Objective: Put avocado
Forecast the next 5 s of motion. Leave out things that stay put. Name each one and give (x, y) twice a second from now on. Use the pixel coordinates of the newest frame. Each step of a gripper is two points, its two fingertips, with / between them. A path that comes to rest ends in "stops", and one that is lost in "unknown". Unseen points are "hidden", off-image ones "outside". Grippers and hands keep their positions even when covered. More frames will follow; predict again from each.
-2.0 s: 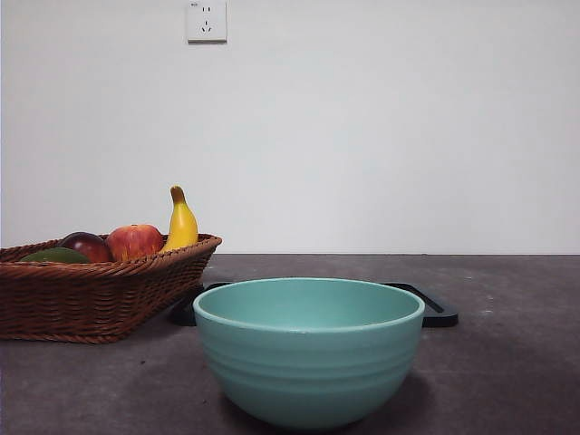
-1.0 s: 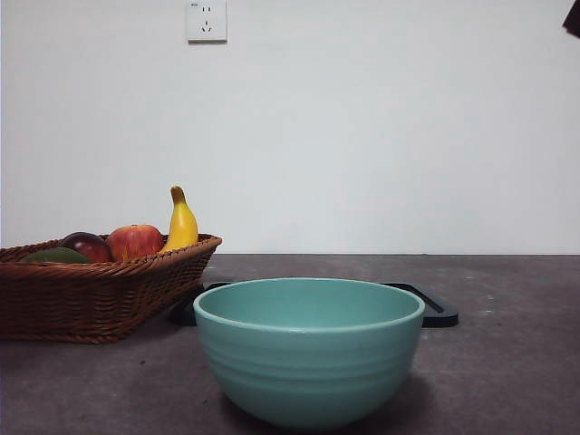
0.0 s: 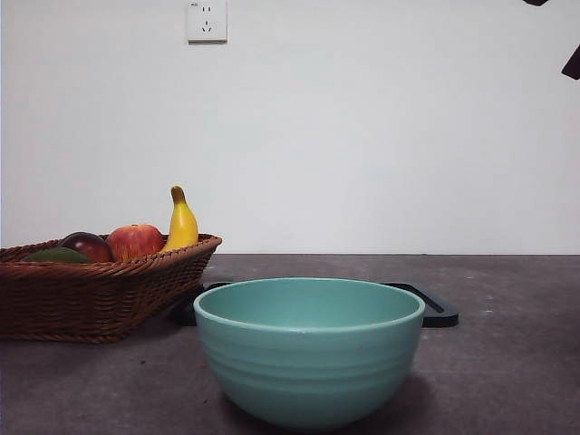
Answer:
green avocado: (53, 272) (53, 272) (53, 272) (50, 272) (45, 269) (53, 241) (125, 153) (233, 170) (302, 312) (304, 339) (304, 339)
left gripper: outside (43, 93)/(2, 116) (79, 192)/(12, 205) (80, 268)/(16, 272) (77, 288)/(17, 286) (86, 254)/(27, 249) (166, 156)/(98, 156) (276, 173)/(203, 177) (343, 340)/(270, 319) (353, 344)/(276, 320) (264, 62)/(212, 94)

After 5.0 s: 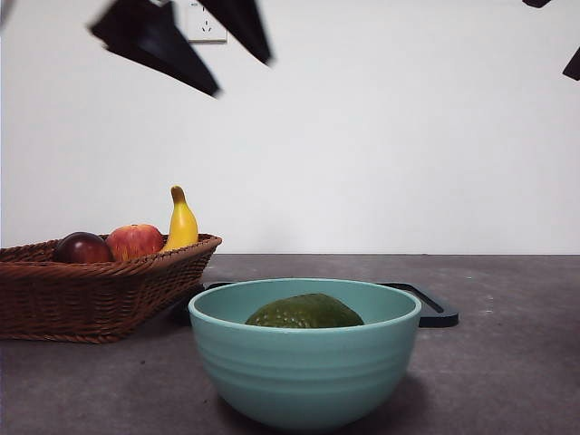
green avocado: (304, 339) (304, 339) (304, 339) (298, 321) (283, 276) (290, 210) (304, 252) (304, 271) stops
teal bowl: (305, 350) (305, 350) (305, 350) (299, 332) (282, 287) (289, 218) (304, 257) (307, 275) stops
left gripper: (269, 62)/(217, 93) (138, 58)/(93, 115) (89, 37)/(52, 123) (87, 23)/(53, 118) (87, 23)/(53, 118) (87, 23)/(53, 118) (87, 22)/(53, 117) (87, 22)/(53, 117) (87, 22)/(53, 117) (86, 27)/(54, 112) (78, 55)/(62, 89)
right gripper: (531, 5)/(569, 77) (503, 21)/(545, 88) (419, 175)/(468, 213) (354, 267)/(392, 280) (340, 253)/(357, 258) (335, 200)/(343, 204) (343, 242)/(350, 245) (342, 233)/(362, 240) (375, 59)/(402, 73) (424, 18)/(450, 41) (448, 49)/(462, 61)

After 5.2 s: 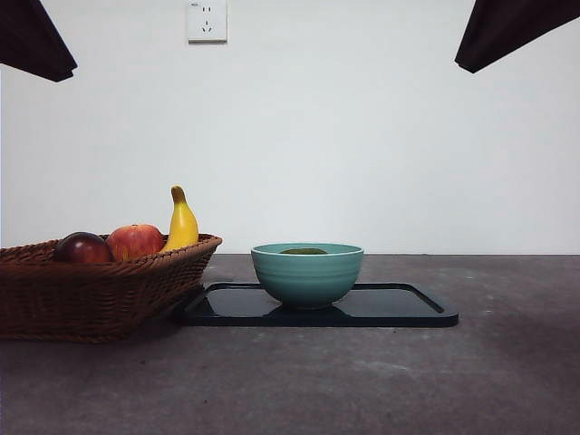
right gripper: (459, 63)/(468, 71) (459, 63)/(468, 71) (459, 63)/(468, 71) (459, 63)/(468, 71) (459, 63)/(468, 71) (459, 63)/(468, 71) (486, 24)/(495, 33) outside outside outside outside

